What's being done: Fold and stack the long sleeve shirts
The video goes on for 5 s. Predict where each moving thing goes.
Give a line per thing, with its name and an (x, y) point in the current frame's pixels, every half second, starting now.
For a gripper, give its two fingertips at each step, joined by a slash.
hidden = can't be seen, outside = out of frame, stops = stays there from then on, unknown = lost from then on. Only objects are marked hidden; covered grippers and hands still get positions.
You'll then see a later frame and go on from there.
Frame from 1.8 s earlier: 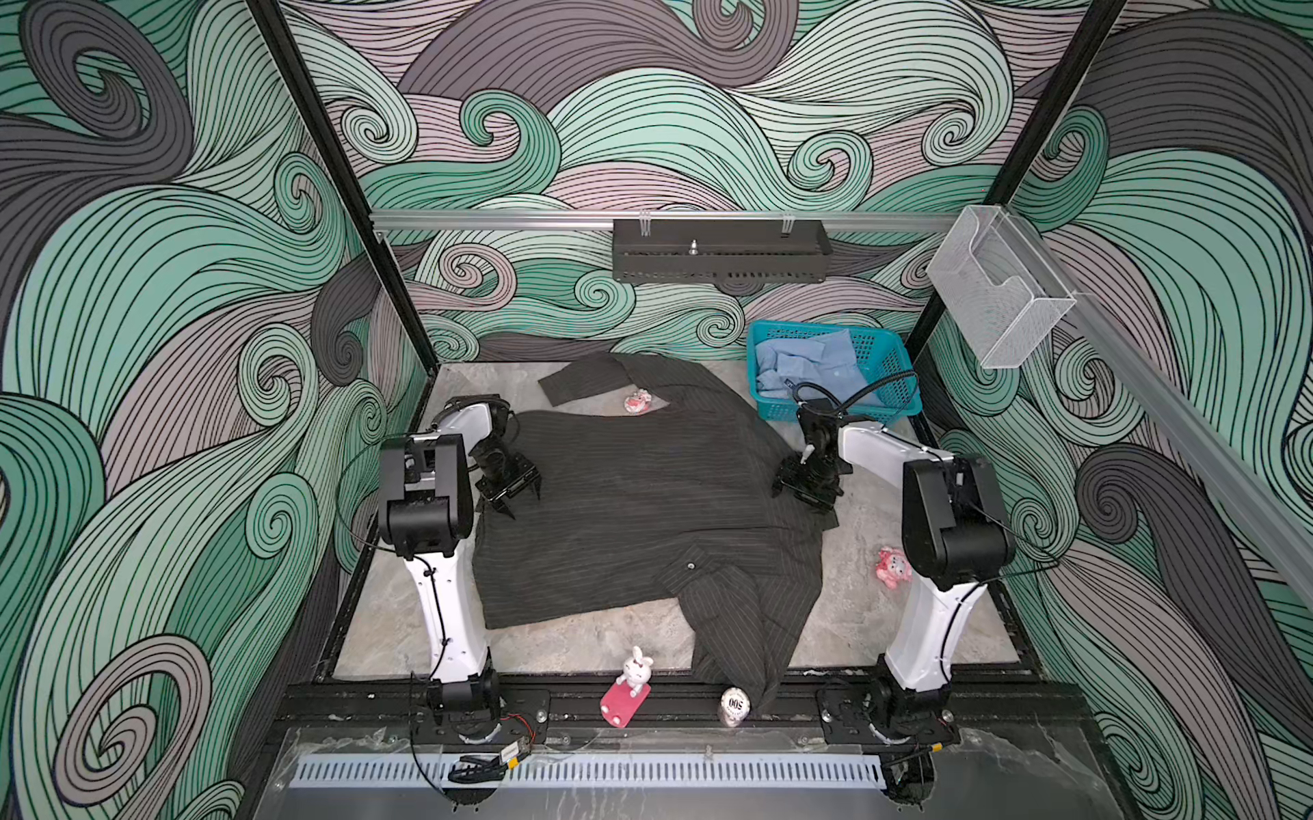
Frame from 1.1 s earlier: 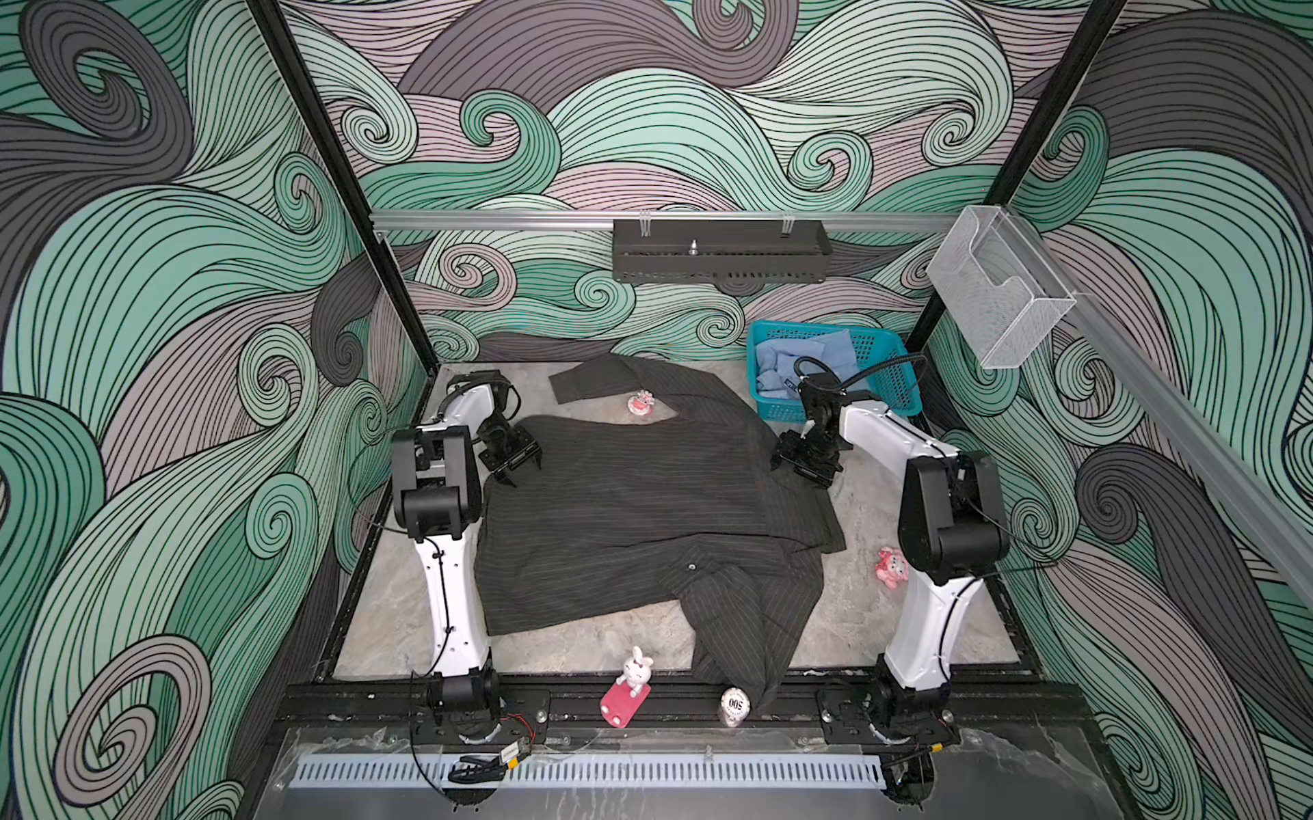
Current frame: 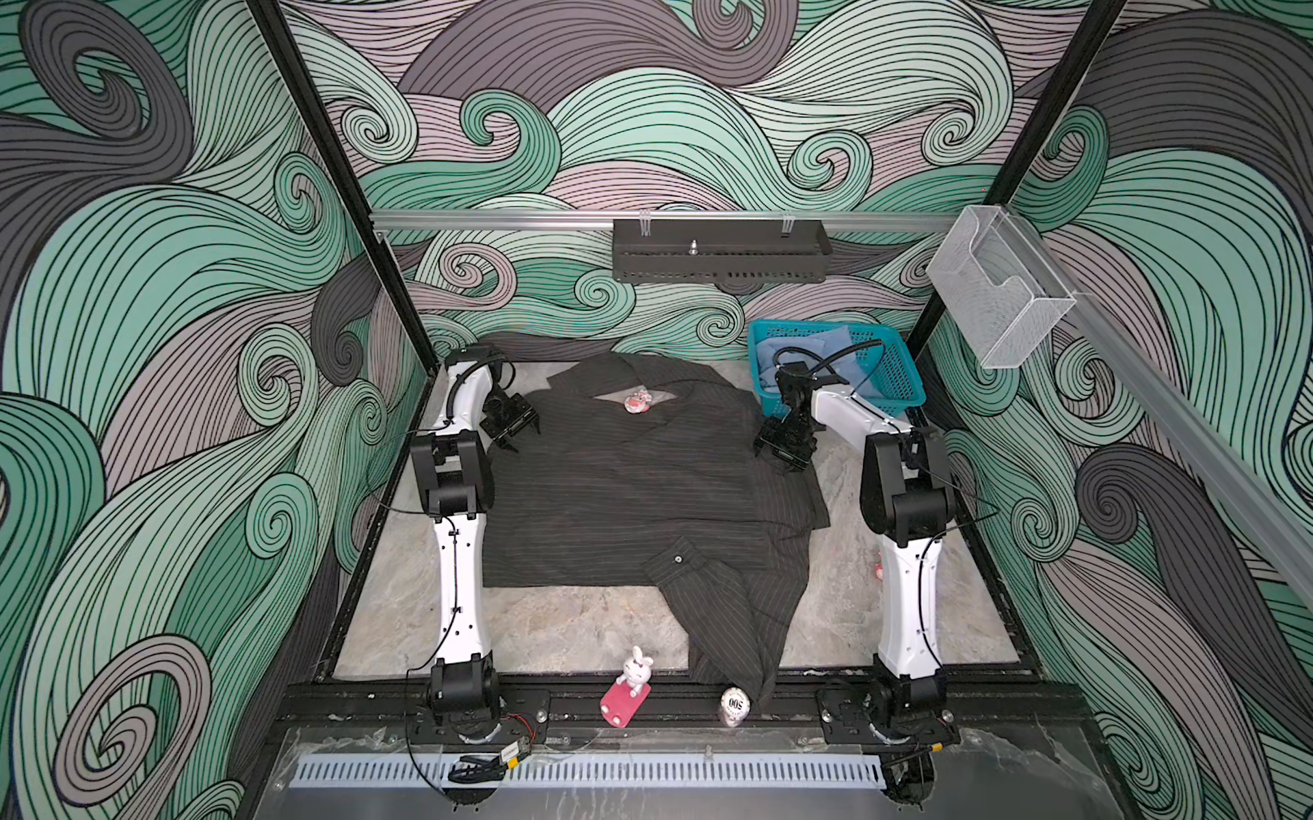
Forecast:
dark pinstriped long sleeve shirt: (652, 494) (652, 494) (652, 494) (652, 494) (652, 494) (651, 491) (648, 484) (648, 479) (648, 476) (648, 468) (648, 458)
left gripper: (515, 451)/(540, 430) (506, 507)/(531, 477) (498, 563)/(523, 523) (492, 603)/(516, 556) (489, 605)/(509, 562) (483, 601)/(503, 562) (484, 595)/(501, 562) (479, 586)/(492, 562) (471, 569)/(480, 554) (469, 536)/(476, 527) (475, 494)/(482, 486)
right gripper: (755, 453)/(790, 469) (759, 512)/(796, 537) (763, 571)/(802, 605) (756, 624)/(795, 661) (741, 652)/(769, 683) (748, 625)/(765, 644) (754, 549)/(766, 561) (757, 530)/(767, 540) (759, 527)/(769, 536) (741, 476)/(752, 483) (731, 428)/(741, 434)

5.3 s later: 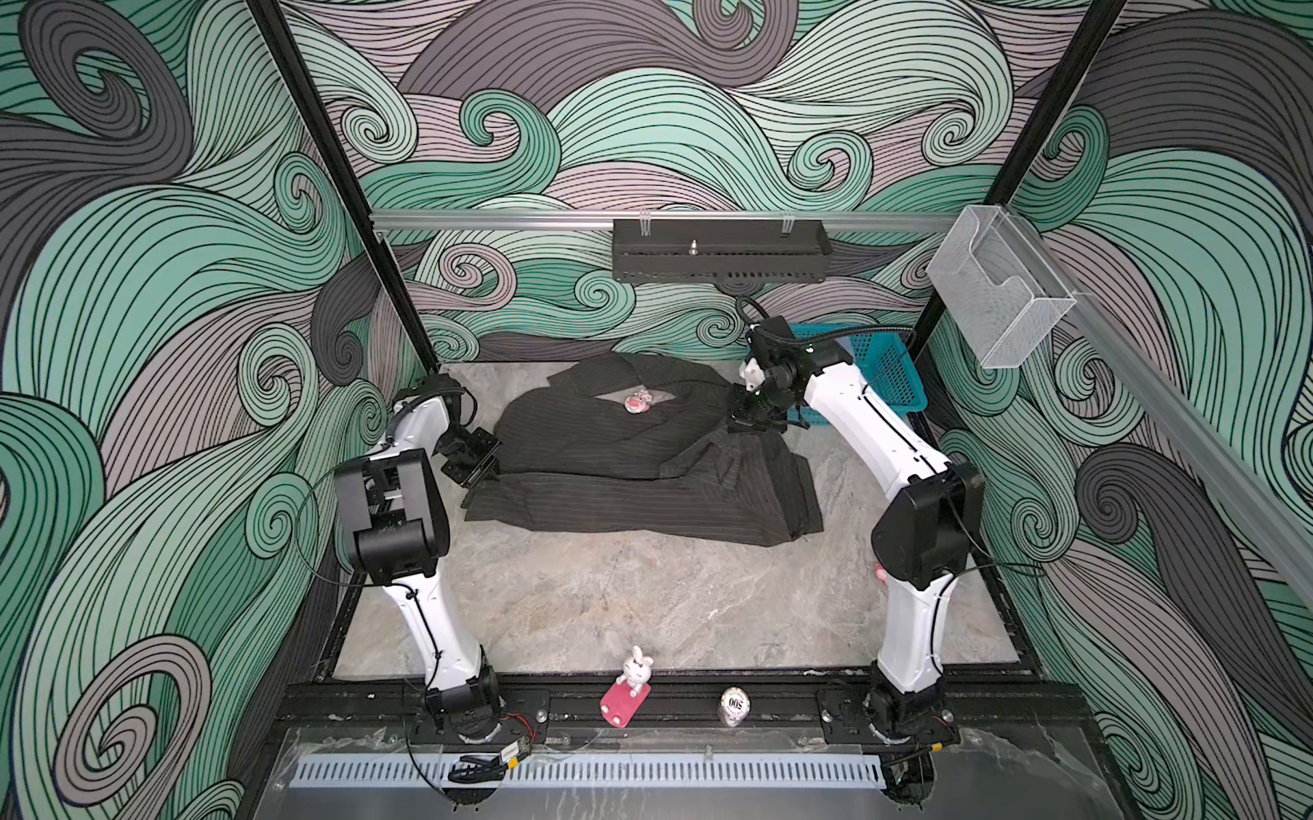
dark pinstriped long sleeve shirt: (648, 455) (648, 457) (648, 460) (648, 463) (648, 465) (648, 465) (648, 465) (648, 487) (650, 496) stops
left gripper: (480, 478)/(488, 469) (486, 482)/(494, 474) (485, 512)/(494, 504) (491, 507)/(499, 500) (492, 501)/(505, 492) (485, 495)/(510, 478) (506, 525)/(529, 508) (511, 564)/(530, 546) (574, 503)/(587, 490) (638, 473)/(649, 463) (686, 506)/(698, 497)
right gripper: (728, 422)/(739, 428) (728, 430)/(739, 437) (763, 470)/(774, 476) (743, 443)/(753, 449) (740, 439)/(756, 448) (756, 463)/(784, 476) (764, 512)/(793, 526) (775, 547)/(804, 560) (782, 547)/(811, 560) stops

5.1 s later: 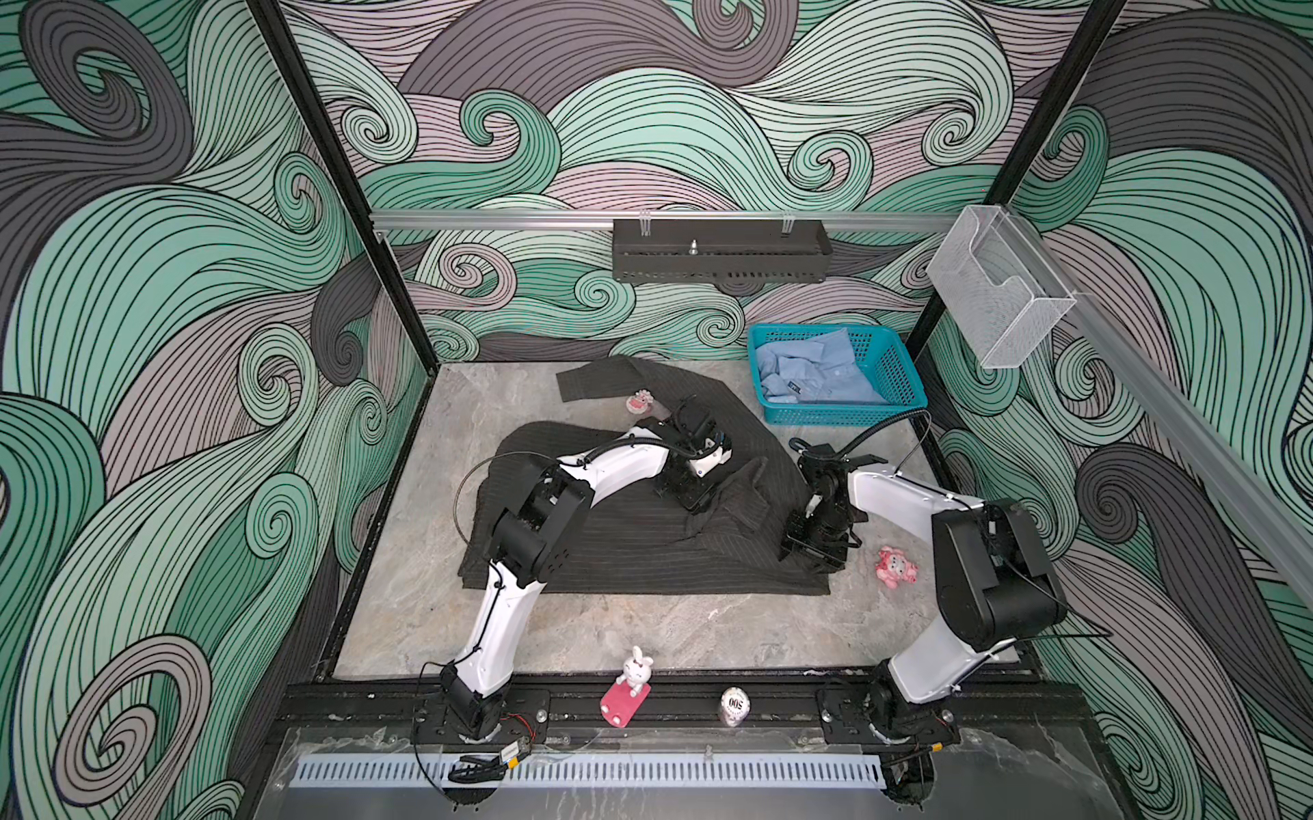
left gripper: (695, 512)/(708, 504) (693, 457)/(702, 451) (671, 469)/(679, 461) (666, 528)/(674, 520) (645, 553)/(653, 543) (622, 560)/(631, 548) (624, 563)/(634, 550) (621, 557)/(631, 543) (598, 505)/(605, 489) (581, 475)/(585, 460) (561, 502)/(563, 487)
right gripper: (782, 556)/(810, 570) (782, 558)/(810, 570) (782, 560)/(810, 572) (783, 550)/(812, 563) (778, 539)/(808, 551) (757, 531)/(788, 542) (696, 540)/(727, 546) (680, 542)/(713, 549) (717, 494)/(746, 506) (736, 484)/(769, 498) (746, 525)/(779, 537)

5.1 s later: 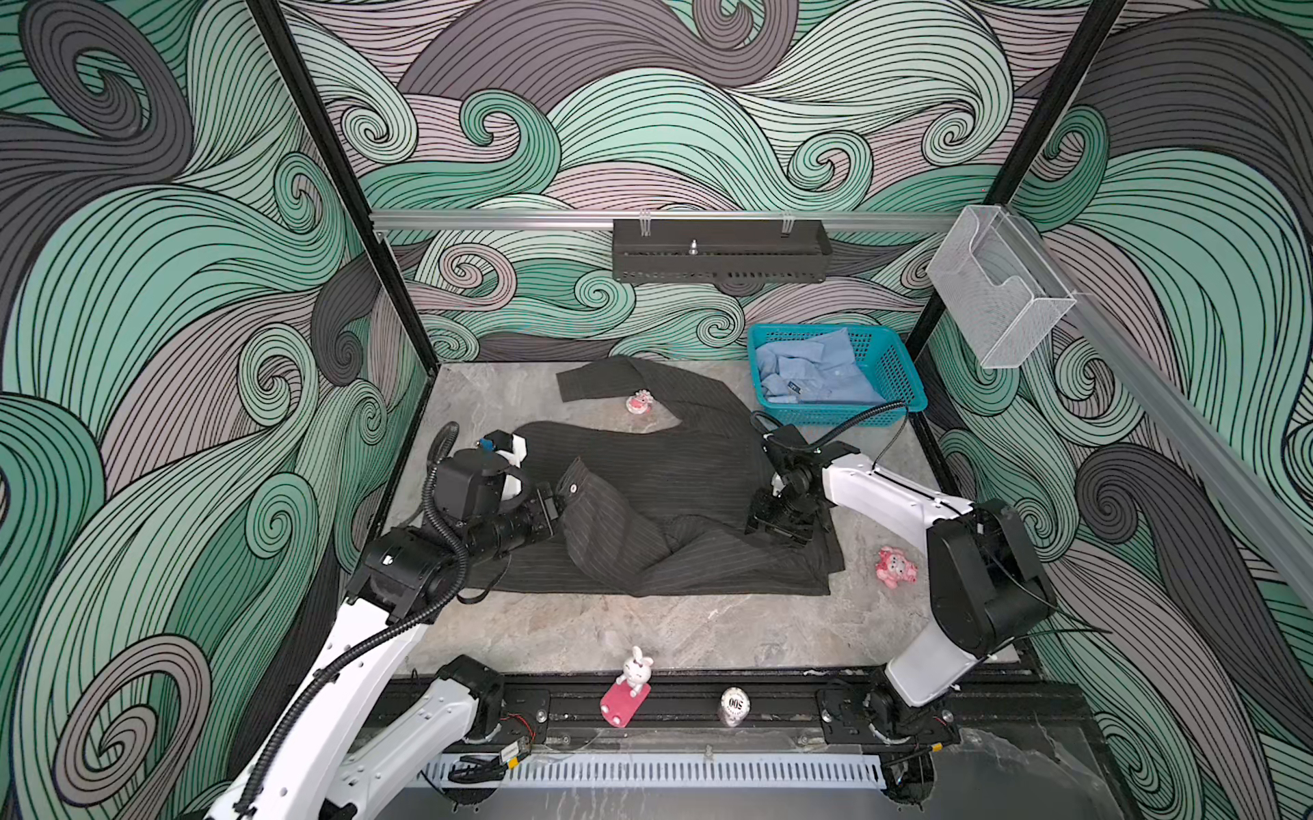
left gripper: (558, 506)/(560, 492) (574, 461)/(577, 447) (583, 470)/(585, 456) (572, 492)/(574, 478) (529, 534)/(531, 519) (507, 549)/(511, 535) (496, 540)/(501, 527) (493, 533)/(500, 520) (494, 529)/(506, 517) (470, 541)/(496, 509) (514, 540)/(544, 517)

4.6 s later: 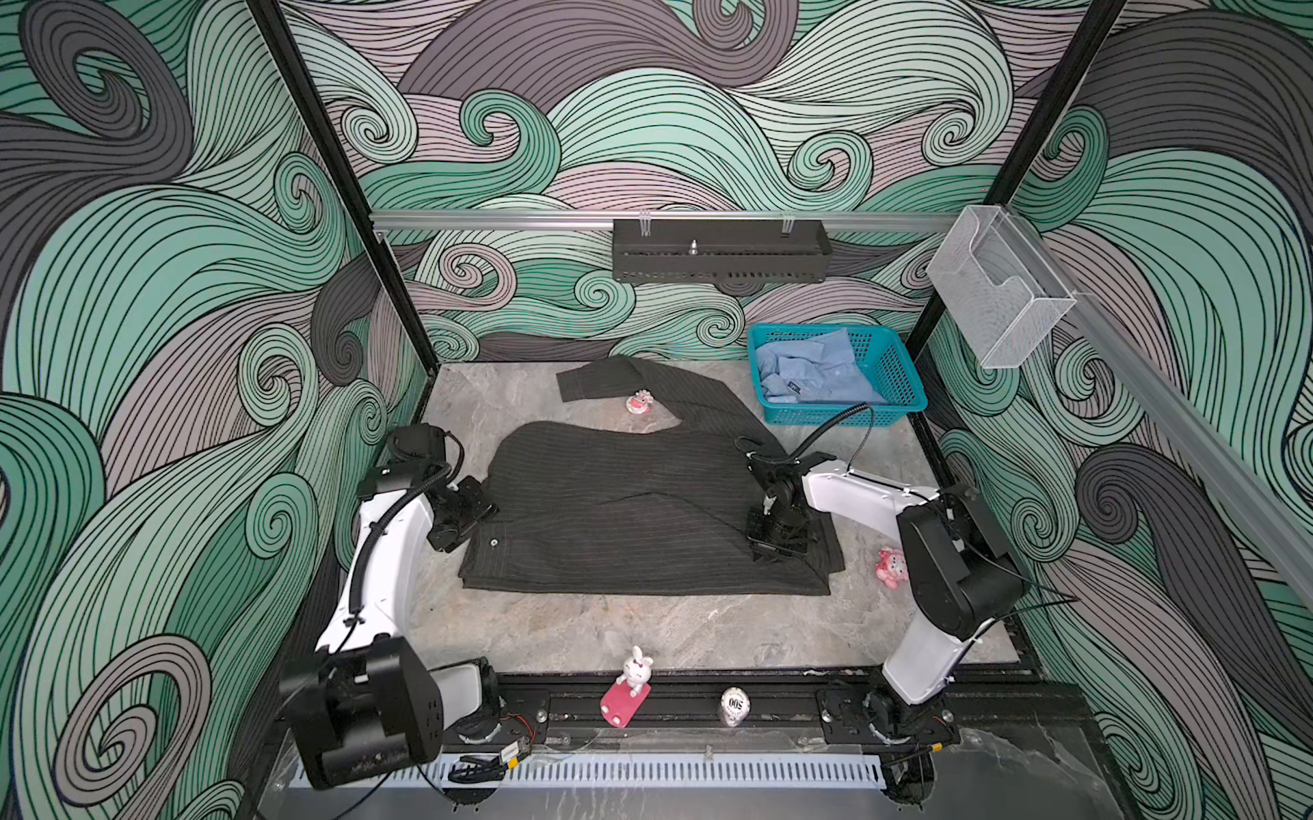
dark pinstriped long sleeve shirt: (650, 498) (650, 498) (667, 517) (681, 539) stops
left gripper: (466, 543)/(494, 508) (521, 539)/(552, 519) (524, 582)/(557, 556) (519, 539)/(553, 512) (519, 434)/(552, 417) (532, 455)/(557, 446) (542, 455)/(558, 450) (535, 456)/(547, 454) (525, 463)/(535, 461) stops
right gripper: (751, 556)/(778, 560) (732, 521)/(763, 527) (752, 562)/(783, 566) (771, 544)/(804, 551) (767, 456)/(799, 471) (770, 452)/(800, 465) (768, 447)/(797, 460) (753, 432)/(781, 443) (734, 420)/(763, 428) (736, 425)/(764, 434) (746, 443)/(772, 453)

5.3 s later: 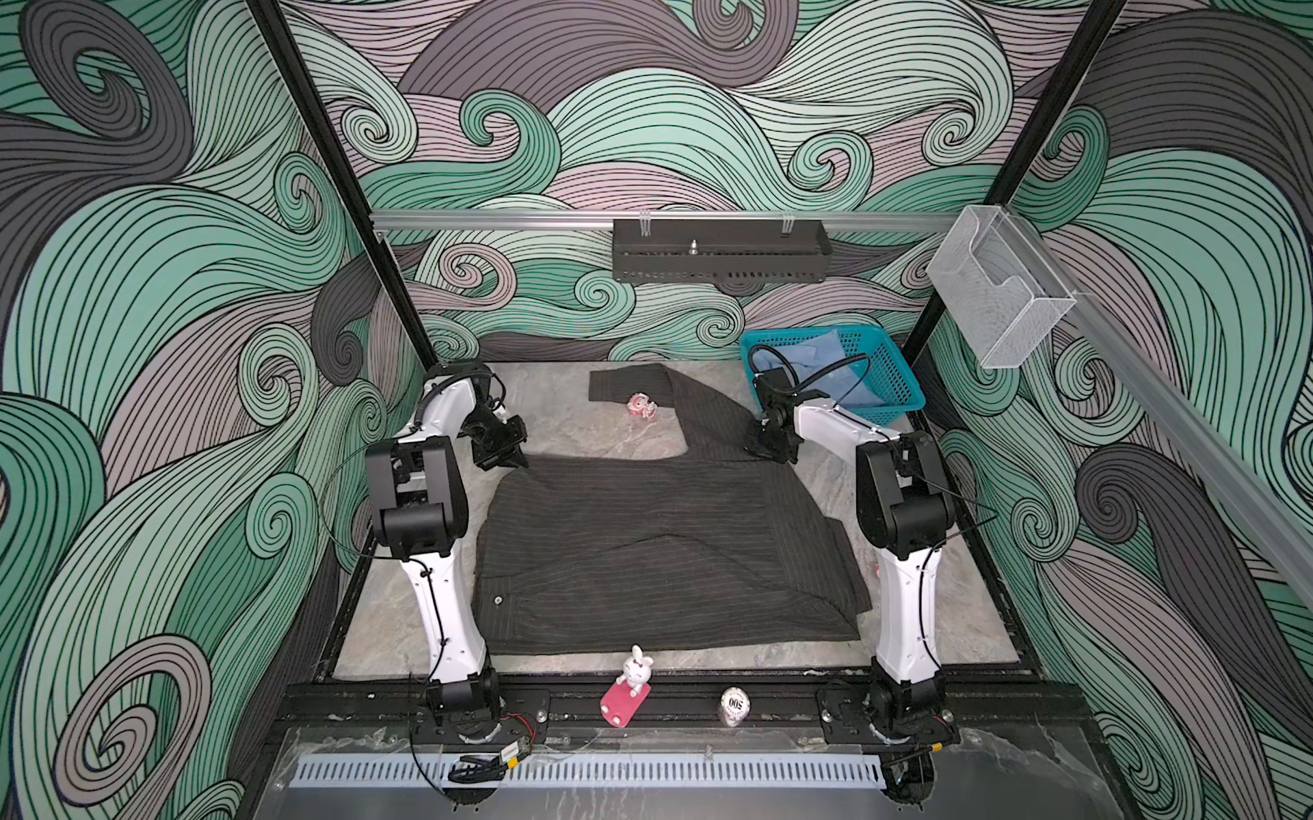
dark pinstriped long sleeve shirt: (671, 539) (671, 539) (671, 539) (671, 539) (671, 539) (671, 539) (668, 527) (662, 507) (659, 517) (659, 531) (659, 535)
left gripper: (517, 467)/(527, 465) (517, 471)/(527, 469) (517, 471)/(527, 469) (517, 471)/(527, 469) (518, 470)/(529, 468) (519, 469)/(529, 467) (519, 448)/(529, 446) (521, 437)/(531, 435) (519, 457)/(529, 453) (509, 488)/(519, 484) (511, 492)/(521, 488)
right gripper: (749, 451)/(773, 461) (747, 451)/(773, 461) (699, 429)/(726, 434) (701, 415)/(726, 417) (717, 415)/(739, 417) (722, 416)/(739, 418) (728, 392)/(740, 396) (748, 375)/(759, 379) (759, 430)/(769, 435) (784, 490)/(794, 496) (788, 525)/(798, 529)

